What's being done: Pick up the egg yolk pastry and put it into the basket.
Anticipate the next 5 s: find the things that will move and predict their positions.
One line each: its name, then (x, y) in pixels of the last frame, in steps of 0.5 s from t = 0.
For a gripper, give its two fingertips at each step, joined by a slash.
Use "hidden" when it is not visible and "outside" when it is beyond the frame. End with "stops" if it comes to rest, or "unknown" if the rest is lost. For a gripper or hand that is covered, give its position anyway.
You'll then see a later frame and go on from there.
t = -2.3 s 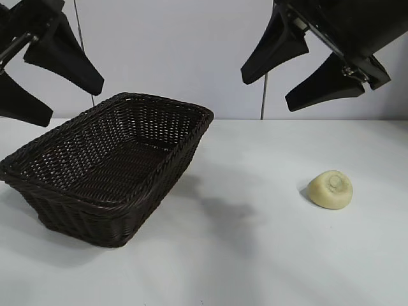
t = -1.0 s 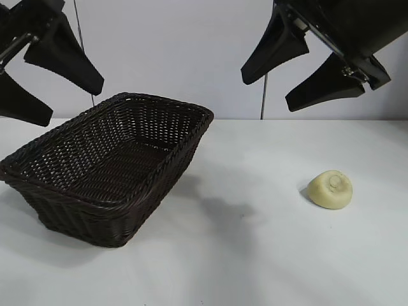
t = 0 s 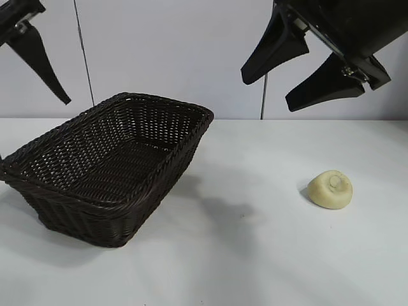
dark brown wicker basket: (108, 167) (108, 167) (108, 167) (108, 167) (109, 167) (115, 167) (119, 165) (132, 149) (149, 145) (154, 157) (160, 170)
left gripper: (69, 103)/(1, 159) (76, 123)/(5, 179) (77, 151)/(20, 204) (80, 172)/(30, 220) (79, 185)/(38, 228) (57, 196)/(49, 217) (48, 184)/(40, 200) (45, 159)/(33, 171) (61, 140)/(47, 146) (76, 142)/(56, 146) (90, 152)/(60, 156)

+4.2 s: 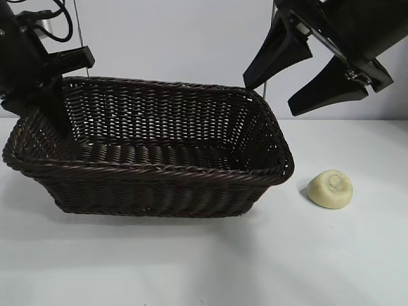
dark brown wicker basket: (150, 149) (157, 162) (163, 175) (168, 185) stops
left gripper: (67, 136)/(53, 140) (81, 146)/(57, 150) (96, 156)/(62, 160) (101, 159)/(58, 162) (72, 131)/(22, 130) outside outside outside outside outside outside

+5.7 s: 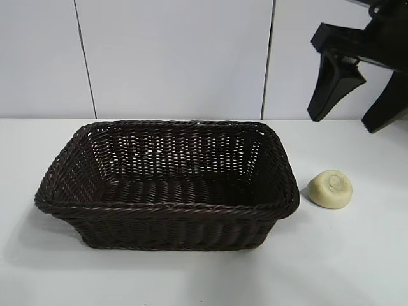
pale yellow egg yolk pastry: (330, 189) (330, 189) (330, 190) (331, 182) (333, 154) (307, 122) (269, 89) (191, 90) (179, 143) (176, 184) (173, 192)
right gripper: (314, 120)/(370, 131) (343, 101)/(397, 114) (320, 148)/(368, 160) (310, 176)/(351, 184) (322, 152)/(348, 149) (300, 122)/(322, 115) (262, 88)/(284, 82) (184, 91)/(207, 84) (173, 144)/(193, 136) (161, 163)/(197, 161) (177, 130)/(230, 131)

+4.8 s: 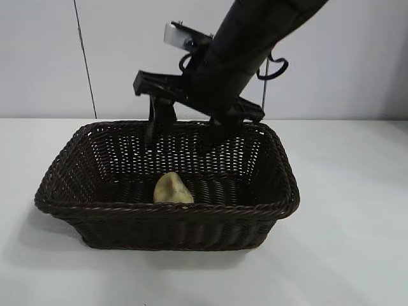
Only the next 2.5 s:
right gripper: (148, 147)/(202, 153) (208, 114)/(261, 109) (282, 103)/(335, 101) (354, 93)/(406, 94) (386, 112)/(407, 114) outside

